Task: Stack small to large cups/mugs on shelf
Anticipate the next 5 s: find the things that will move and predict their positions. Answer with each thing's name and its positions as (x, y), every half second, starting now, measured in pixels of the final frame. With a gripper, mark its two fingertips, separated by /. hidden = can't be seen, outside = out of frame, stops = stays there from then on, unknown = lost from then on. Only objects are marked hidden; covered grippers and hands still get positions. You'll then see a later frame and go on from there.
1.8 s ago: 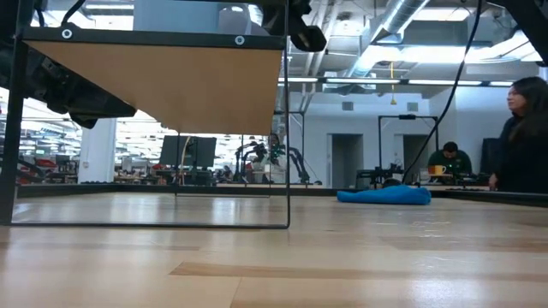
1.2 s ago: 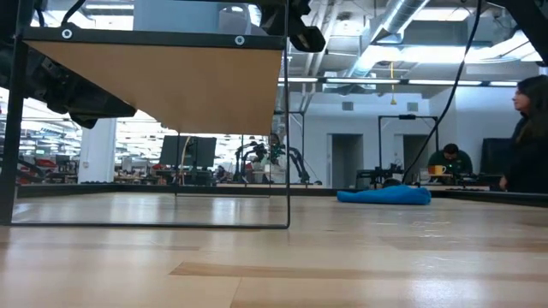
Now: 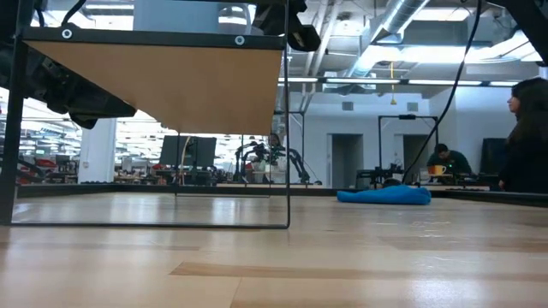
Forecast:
robot's left gripper: (127, 115)/(127, 115) (127, 115)/(127, 115) (126, 115)/(126, 115) (126, 115)/(126, 115) (126, 115)/(126, 115) (126, 115)/(126, 115) (126, 115)/(126, 115) (125, 116)/(125, 116) (124, 120)/(124, 120) (125, 118)/(125, 118) (139, 101)/(139, 101)
robot's right gripper: (248, 47)/(251, 51) (248, 46)/(252, 52) (243, 42)/(254, 57) (254, 47)/(265, 63) (251, 41)/(261, 57) (241, 27)/(251, 45) (244, 29)/(254, 47) (220, 48)/(230, 68) (245, 45)/(256, 63) (299, 32)/(306, 45) (333, 45)/(336, 54)

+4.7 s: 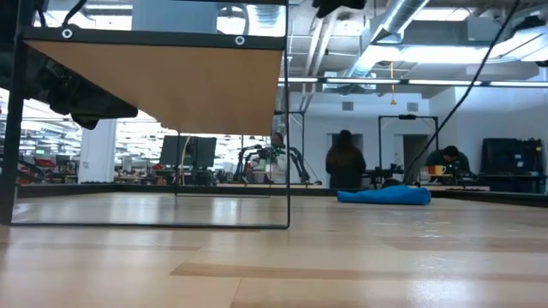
robot's left gripper: (131, 112)/(131, 112) (140, 102)/(140, 102) (135, 110)/(135, 110) (128, 55)/(128, 55) (135, 66)/(135, 66) (137, 75)/(137, 75) (130, 95)/(130, 95) (130, 95)/(130, 95) (129, 96)/(129, 96) (129, 96)/(129, 96) (127, 100)/(127, 100)
robot's right gripper: (315, 18)/(320, 29) (336, 43)/(339, 53) (351, 32)/(350, 44) (346, 51)/(345, 61) (362, 36)/(357, 50) (411, 44)/(406, 58) (409, 52)/(403, 65) (467, 100)/(462, 108) (525, 81)/(528, 89) (538, 80)/outside (537, 64)/outside

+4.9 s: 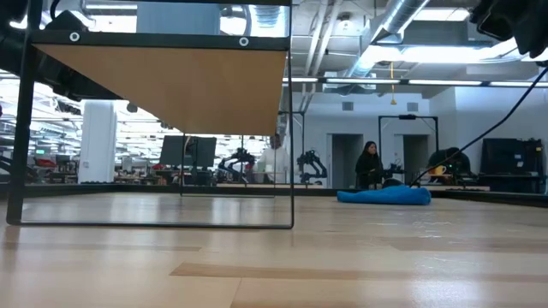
pink ribbed mug: hidden hidden hidden hidden hidden hidden hidden (546, 171) (489, 146) (431, 120) (381, 100)
robot's right gripper: (537, 63)/outside (535, 59)/outside (476, 27)/(506, 53) (528, 46)/outside outside outside outside outside (482, 161)/(485, 161) (412, 115)/(413, 116) (365, 111)/(365, 111)

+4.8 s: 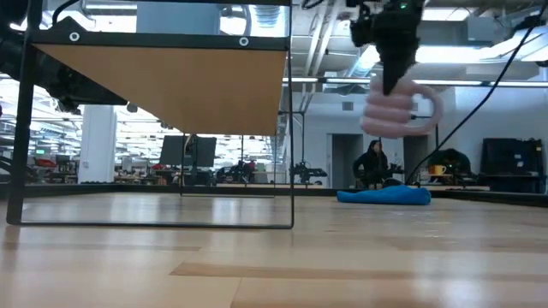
pink ribbed mug: (396, 105) (358, 92) (320, 78) (298, 74) (279, 73) (277, 91) stops
robot's right gripper: (384, 107)/(385, 108) (350, 127)/(350, 127) (320, 79)/(320, 80) (300, 54)/(300, 54) (277, 61)/(276, 61) (273, 80)/(273, 81) (270, 75)/(270, 76) (269, 75)/(268, 76) stops

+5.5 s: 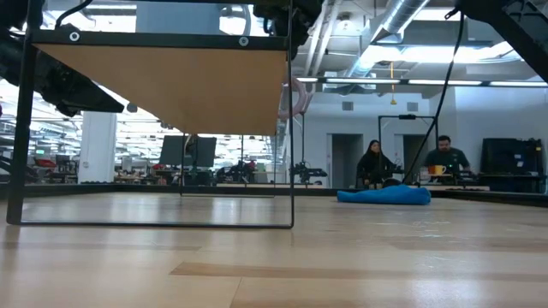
robot's right gripper: (266, 74)/(265, 76) (266, 74)/(265, 76) (266, 74)/(265, 76) (265, 72)/(264, 76) (257, 69)/(256, 72) (248, 60)/(247, 63) (242, 50)/(241, 52) (259, 18)/(258, 22) outside (318, 37)/(317, 41) (336, 67)/(336, 67)

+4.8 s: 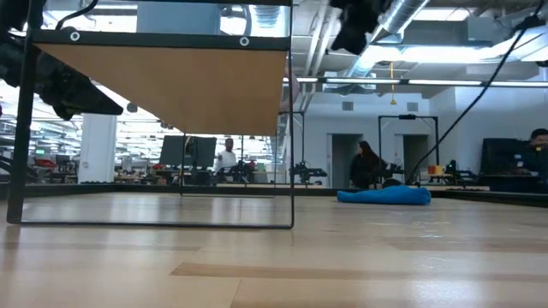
pink ribbed mug: (270, 89) (270, 89) (270, 89) (270, 89) (270, 89) (269, 89) (269, 89) (266, 89) (259, 88) stops
robot's left gripper: (120, 113)/(120, 113) (127, 99)/(127, 99) (130, 94)/(130, 94) stops
robot's right gripper: (333, 57)/(333, 57) (321, 82)/(321, 84) (310, 112)/(310, 113) (311, 113)/(311, 114) (311, 110)/(312, 117) (308, 104)/(307, 115) (296, 95)/(297, 103) (290, 89)/(290, 95) (289, 90)/(290, 92) (285, 83)/(286, 85) (285, 83)/(286, 85)

